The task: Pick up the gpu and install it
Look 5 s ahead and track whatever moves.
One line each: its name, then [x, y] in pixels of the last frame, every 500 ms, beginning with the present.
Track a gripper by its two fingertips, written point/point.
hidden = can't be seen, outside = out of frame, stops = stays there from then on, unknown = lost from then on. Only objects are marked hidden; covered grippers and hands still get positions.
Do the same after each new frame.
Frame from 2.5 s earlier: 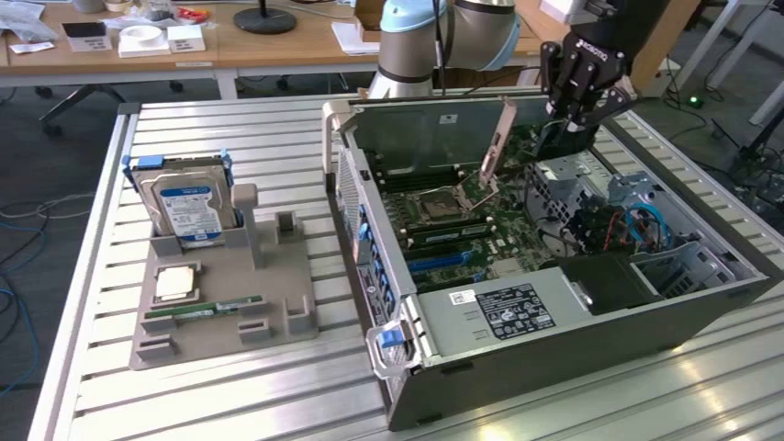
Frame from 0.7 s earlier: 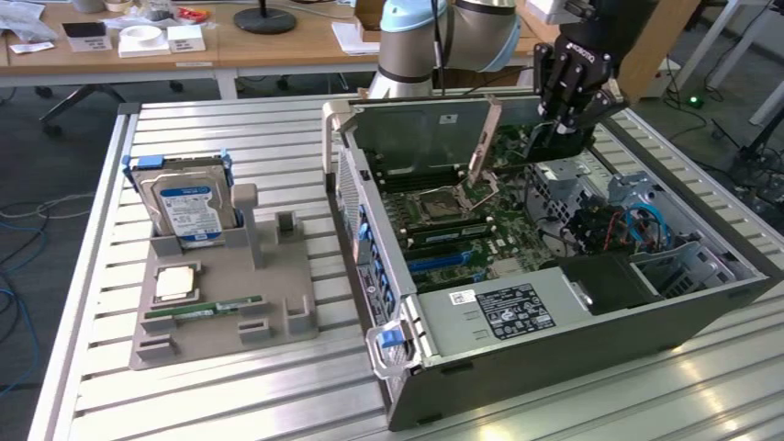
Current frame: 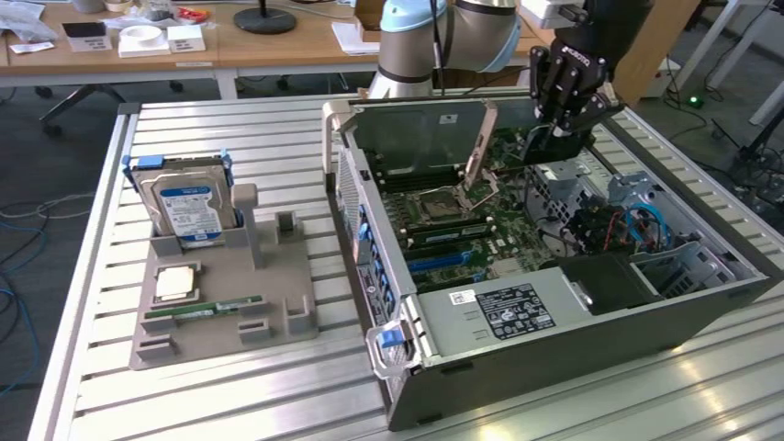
graphics card with metal bracket: [529, 140] [529, 140] [529, 140] [529, 140] [529, 140] [528, 142] [527, 144] [526, 146] [524, 148] [521, 151] [519, 155]
gripper: [538, 139]/[546, 147] [538, 139]/[546, 147] [538, 139]/[545, 148] [538, 139]/[545, 148] [538, 140]/[545, 148] [536, 143]/[543, 152] [535, 144]/[543, 153] [535, 145]/[542, 153] [534, 146]/[541, 154] [530, 150]/[537, 158] [529, 153]/[535, 161]

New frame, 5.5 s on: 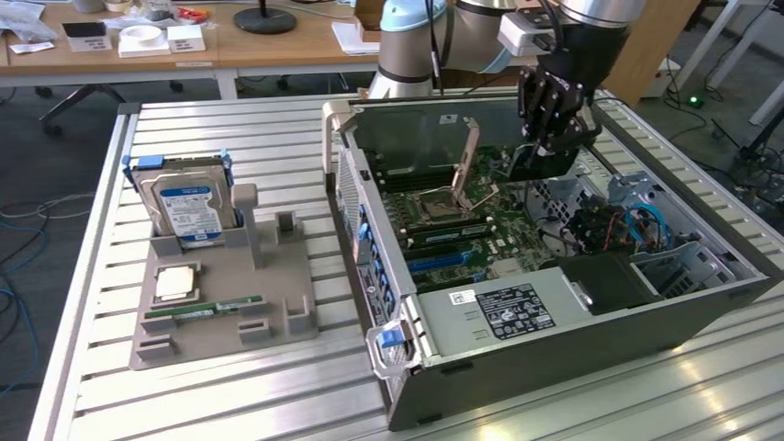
graphics card with metal bracket: [517, 158] [517, 158] [516, 159] [514, 162] [514, 164] [514, 164] [513, 164] [510, 164] [507, 165] [505, 167] [503, 170]
gripper: [526, 156]/[532, 165] [526, 157]/[532, 165] [525, 158]/[532, 166] [524, 161]/[530, 169] [523, 163]/[530, 171] [523, 163]/[530, 171] [522, 163]/[528, 171] [519, 164]/[525, 172] [516, 164]/[522, 172] stops

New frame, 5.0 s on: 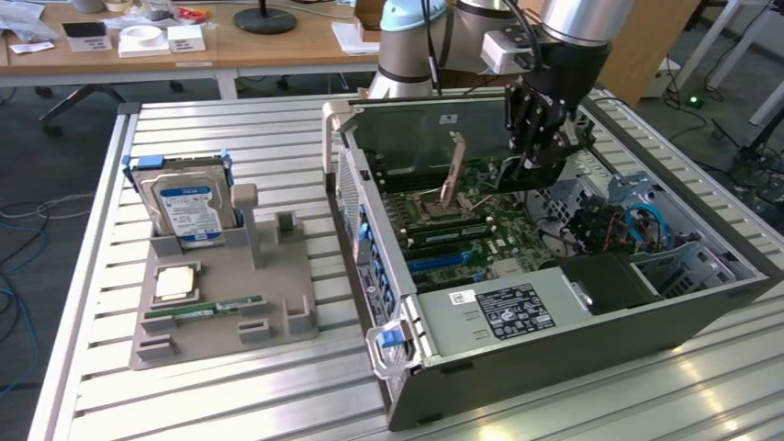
graphics card with metal bracket: [503, 170] [502, 175] [501, 178] [499, 179] [497, 181] [497, 181] [496, 182] [492, 183] [488, 183] stops
gripper: [513, 168]/[519, 177] [512, 173]/[518, 181] [511, 176]/[517, 185] [510, 177]/[516, 186] [508, 180]/[514, 189] [508, 181]/[514, 190] [507, 181]/[512, 190] [502, 182]/[508, 190] stops

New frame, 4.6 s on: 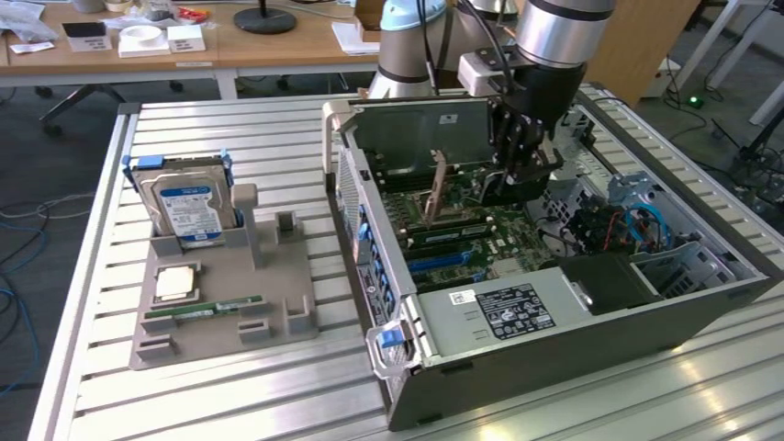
graphics card with metal bracket: [486, 184] [486, 185] [485, 185] [485, 185] [485, 186] [484, 189] [483, 192] [483, 195] [483, 197] stops
gripper: [497, 183]/[503, 192] [497, 184]/[502, 193] [496, 185]/[501, 193] [496, 185]/[501, 194] [496, 185]/[501, 194] [494, 190]/[499, 198] [493, 192]/[499, 200] [494, 193]/[499, 202] [495, 196]/[500, 205] stops

